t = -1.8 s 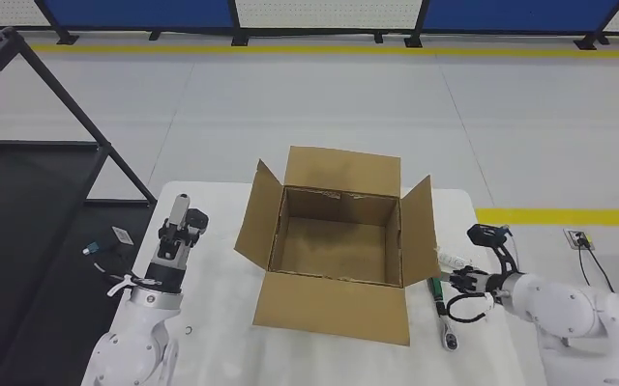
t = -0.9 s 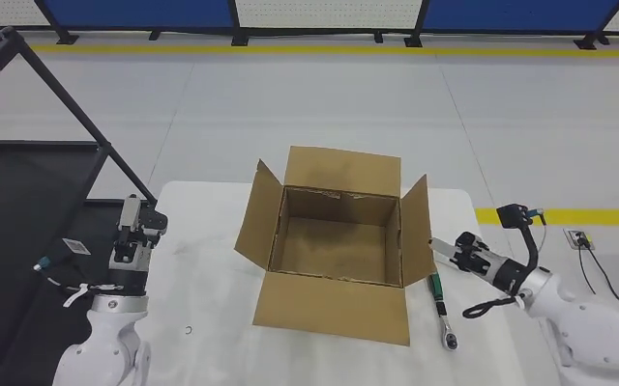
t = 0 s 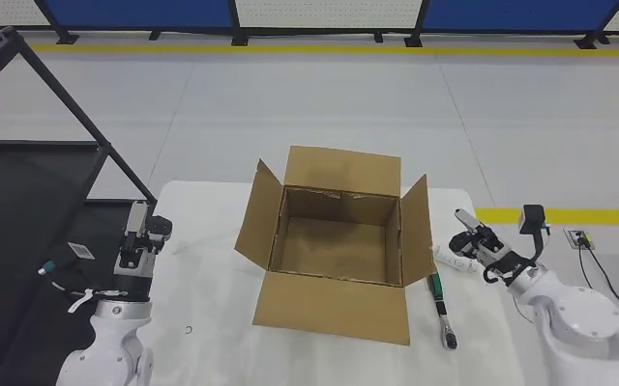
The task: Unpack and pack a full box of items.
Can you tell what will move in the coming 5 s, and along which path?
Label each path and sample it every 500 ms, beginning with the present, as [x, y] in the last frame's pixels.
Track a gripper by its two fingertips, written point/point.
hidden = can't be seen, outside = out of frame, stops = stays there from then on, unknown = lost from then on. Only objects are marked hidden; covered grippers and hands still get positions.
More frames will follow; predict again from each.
cardboard box: [336, 245] [336, 245] [324, 246] [309, 247] [303, 245] stops
robot's left gripper: [157, 220]/[138, 203] [153, 225]/[132, 209] [153, 224]/[131, 208] [147, 225]/[123, 209] [137, 228]/[110, 212] [142, 209]/[115, 192] [147, 207]/[121, 188] [153, 211]/[127, 193] [146, 223]/[120, 207] [146, 226]/[119, 211] [141, 225]/[111, 209]
robot's right gripper: [458, 210]/[455, 239] [424, 192]/[410, 232] [405, 199]/[394, 239] [391, 196]/[383, 235] [387, 185]/[378, 225] [425, 216]/[415, 243] [427, 235]/[423, 258] [409, 249]/[420, 264] [425, 291]/[479, 302] [432, 298]/[491, 311] [423, 316]/[480, 307]

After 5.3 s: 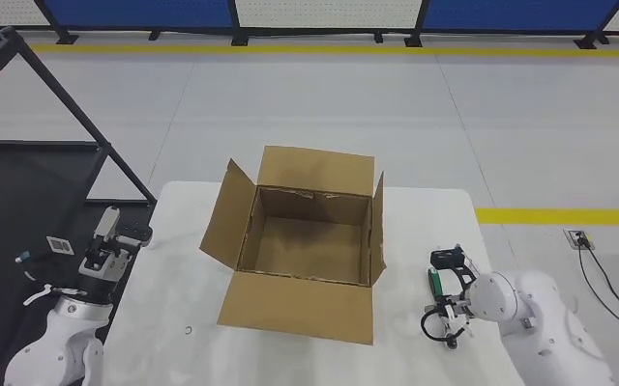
green-handled ratchet wrench: [442, 309] [442, 309] [442, 308] [449, 292] [445, 261] [426, 251] hidden hidden hidden hidden hidden
robot's right gripper: [423, 311]/[471, 305] [431, 314]/[458, 311] [433, 316]/[454, 314] [442, 302]/[444, 302] [447, 265]/[448, 264] [422, 261]/[424, 260] [399, 246]/[400, 245] [306, 211]/[307, 209] [300, 236]/[301, 235] [315, 249]/[316, 248] [317, 256]/[317, 255]

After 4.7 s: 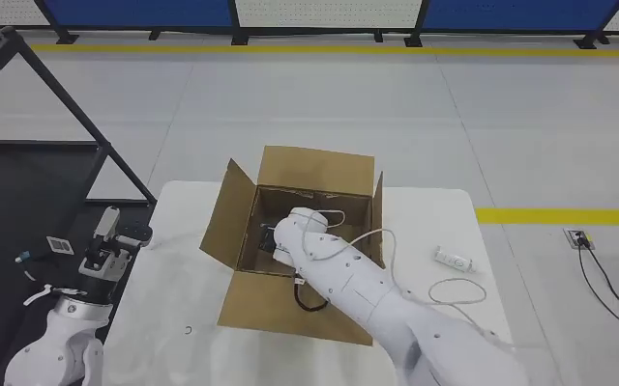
robot's right gripper: [316, 250]/[317, 249] [313, 263]/[319, 248] [300, 255]/[309, 237] [279, 216]/[294, 192] [273, 183]/[297, 150] [270, 188]/[302, 144] [259, 161]/[297, 116] [288, 140]/[326, 100] [383, 184]/[440, 158] [435, 204]/[492, 204] [436, 220]/[491, 223]

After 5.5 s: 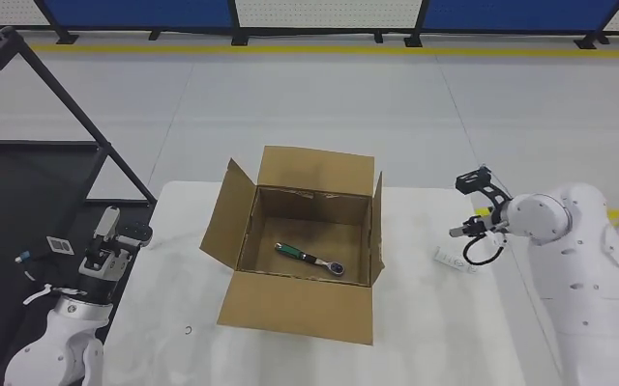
small white bottle: [455, 260] [455, 260] [455, 260] [457, 259] [458, 239] [431, 187] [360, 191] [331, 201] [331, 217] [330, 232] [331, 246]
robot's right gripper: [448, 235]/[495, 216] [455, 262]/[479, 225] [453, 273]/[474, 234] [451, 271]/[464, 249] [453, 247]/[459, 238] [421, 192]/[429, 180] [350, 192]/[357, 176] [311, 209]/[316, 195] [321, 223]/[327, 212] [325, 241]/[331, 231] [322, 246]/[333, 228]

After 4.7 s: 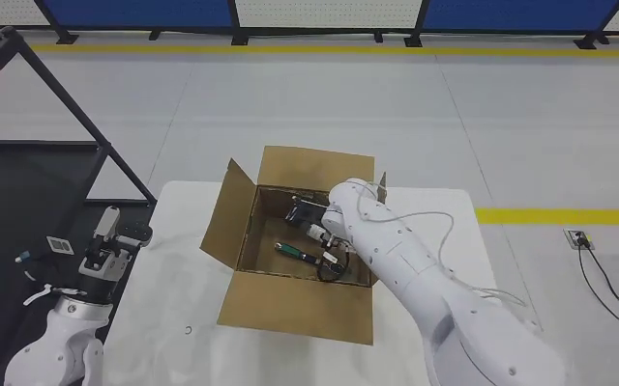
small white bottle: [330, 238] [332, 250] stops
robot's left gripper: [141, 225]/[110, 209] [141, 225]/[110, 209] [141, 225]/[110, 209] [141, 225]/[110, 209] [141, 225]/[110, 209] [143, 226]/[116, 209] [196, 219]/[197, 203] [231, 226]/[240, 215] [254, 240]/[269, 232] [260, 247]/[278, 236] [260, 247]/[279, 234]
robot's right gripper: [324, 247]/[334, 230] [319, 241]/[330, 222] [300, 229]/[317, 188] [286, 224]/[307, 171] [301, 237]/[339, 179] [298, 228]/[341, 176] [348, 200]/[389, 163] [360, 206]/[397, 174] [364, 215]/[387, 199] [331, 218]/[351, 205] [310, 227]/[335, 219]

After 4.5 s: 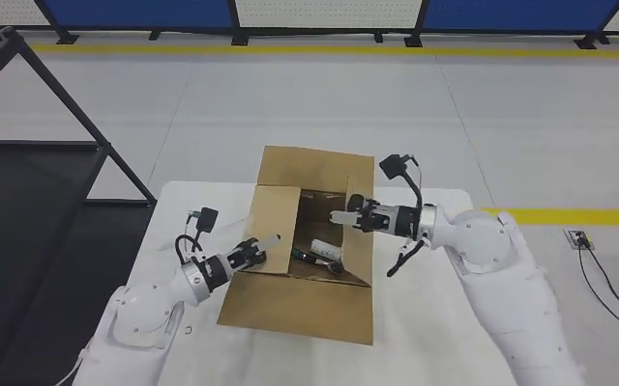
robot's left gripper: [260, 247]/[278, 236] [260, 247]/[279, 234] [260, 249]/[280, 236] [258, 247]/[277, 235] [232, 232]/[233, 224] [186, 255]/[165, 257] [203, 272]/[201, 263] [213, 305]/[216, 295] [222, 307]/[227, 298] [225, 315]/[225, 307] [226, 312]/[217, 307]
robot's right gripper: [331, 218]/[351, 205] [310, 227]/[335, 219] [307, 230]/[335, 223] [305, 227]/[332, 218] [320, 205]/[344, 192] [329, 194]/[352, 184] [354, 167]/[370, 168] [371, 156]/[391, 171] [366, 158]/[385, 172] [360, 161]/[381, 178] [361, 162]/[368, 175]

